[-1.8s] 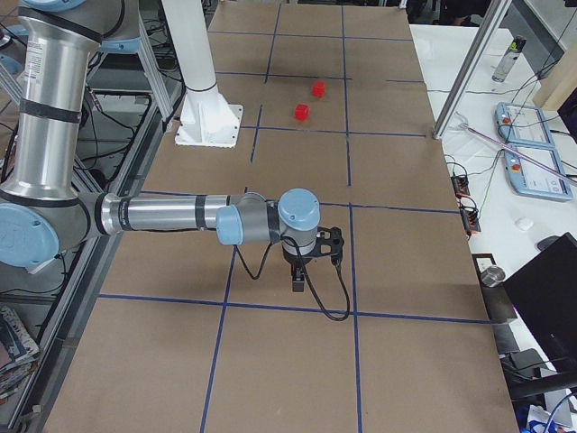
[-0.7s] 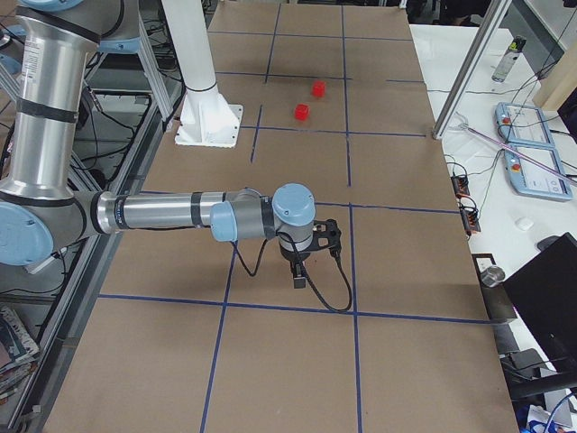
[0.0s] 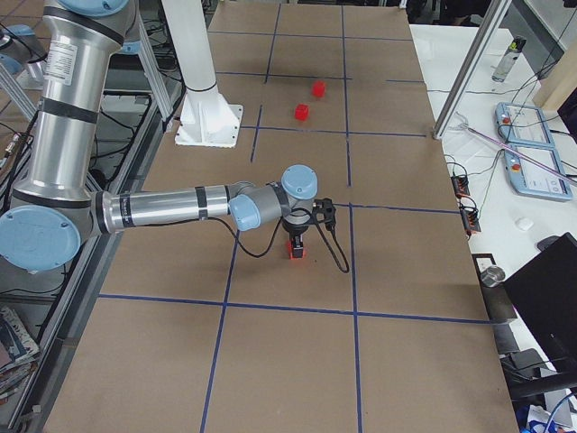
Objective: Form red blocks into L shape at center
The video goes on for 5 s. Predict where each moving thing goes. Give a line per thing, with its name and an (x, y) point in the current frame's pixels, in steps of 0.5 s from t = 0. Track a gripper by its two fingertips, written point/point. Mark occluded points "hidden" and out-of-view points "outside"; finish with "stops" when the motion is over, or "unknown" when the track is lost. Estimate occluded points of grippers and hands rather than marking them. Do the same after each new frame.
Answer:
red block: (296, 249) (296, 249) (296, 249) (296, 247) (296, 246) (296, 203) (296, 137) (294, 127) (292, 119) (291, 121) (289, 123)
robot's right gripper: (291, 225)/(295, 251) (289, 221)/(291, 245) (287, 232)/(294, 254) (290, 239)/(297, 260) (294, 239)/(298, 253) (301, 186)/(303, 199) (297, 132)/(297, 143) (292, 110)/(291, 120) (292, 112)/(290, 121) (290, 116)/(288, 125) (289, 118)/(287, 127)

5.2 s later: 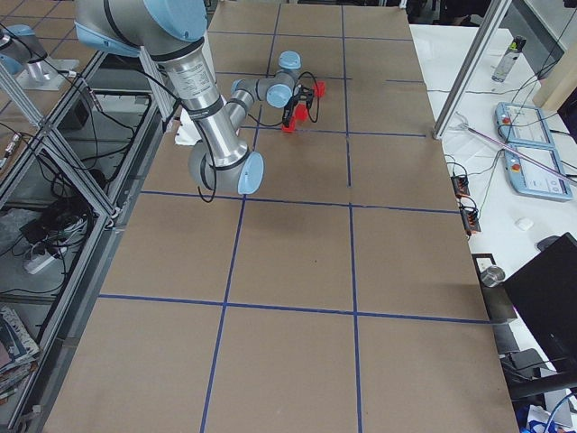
robot's left gripper: outside outside outside/(318, 3) (328, 33)/(320, 36) (312, 73)/(304, 78) (299, 94)/(291, 103) (297, 100)/(290, 110) (300, 103)/(293, 113) (302, 105)/(297, 115) (306, 108)/(302, 114) (314, 109)/(312, 115)
robot's right gripper: (289, 118)/(286, 127) (290, 110)/(287, 125) (289, 104)/(286, 121) (285, 107)/(281, 125) (283, 113)/(279, 131) (283, 117)/(279, 135) stops

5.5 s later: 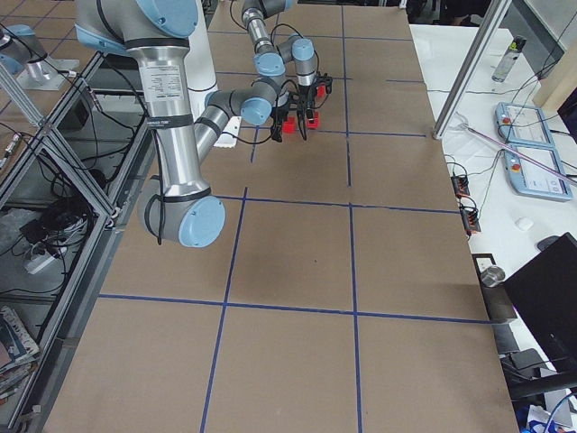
red block: (312, 120) (308, 124) (306, 124) (303, 124) stops
robot's left gripper: (312, 116)/(311, 123) (308, 119)/(308, 126) (306, 119)/(306, 126) (302, 120)/(302, 127) (301, 121)/(301, 128) (300, 120)/(300, 128) (299, 121)/(299, 128) (299, 116)/(298, 128) (306, 99)/(304, 110) (321, 82)/(317, 93) (316, 80)/(313, 90)

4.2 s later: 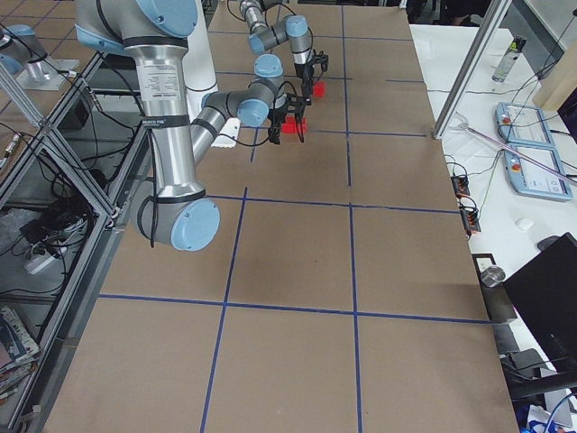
red block: (318, 89) (318, 89) (318, 89) (318, 89) (318, 89) (318, 90) (316, 92) (314, 94) (311, 98) (307, 102) (304, 106)
robot's left gripper: (314, 91)/(312, 101) (319, 81)/(315, 92) (317, 79)/(313, 89) (319, 78)/(317, 88) (320, 80)/(317, 90) (321, 85)/(319, 91) (319, 87)/(322, 93) (309, 90)/(317, 94) (300, 95)/(311, 97) (299, 100)/(310, 101) (298, 104)/(309, 104)

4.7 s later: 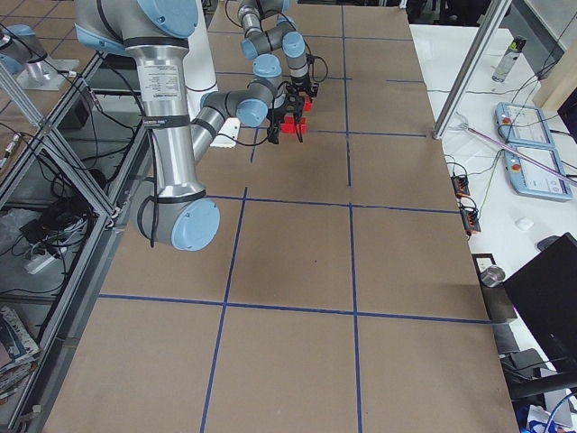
red block: (306, 104) (303, 108) (301, 112) (300, 115) (300, 115) (301, 116) (301, 116) (301, 116) (301, 116) (301, 116) hidden
robot's left gripper: (299, 101)/(310, 102) (294, 105)/(306, 106) (291, 108)/(303, 109) (293, 111)/(304, 112) (293, 111)/(304, 112) (294, 112)/(305, 112) (294, 113)/(306, 113) (294, 113)/(306, 113) (291, 113)/(309, 113) (290, 112)/(310, 112) (288, 98)/(306, 100)

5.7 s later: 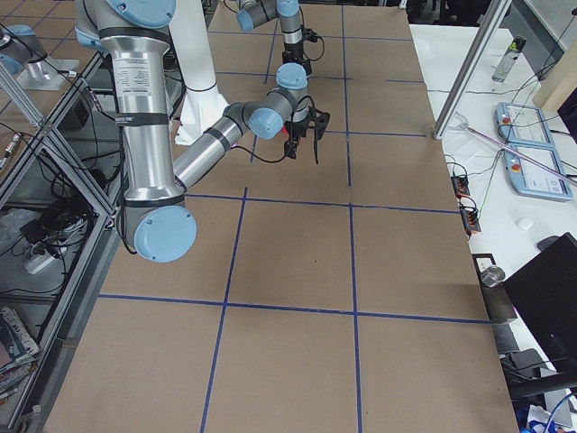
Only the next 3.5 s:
robot's left gripper: (292, 74)/(305, 81) (300, 52)/(305, 61) (319, 23)/(319, 32) outside/(326, 8) outside outside stops
robot's right gripper: (303, 138)/(294, 158) (311, 165)/(304, 187) (317, 200)/(313, 226) (312, 232)/(309, 262) (310, 239)/(307, 270) stops

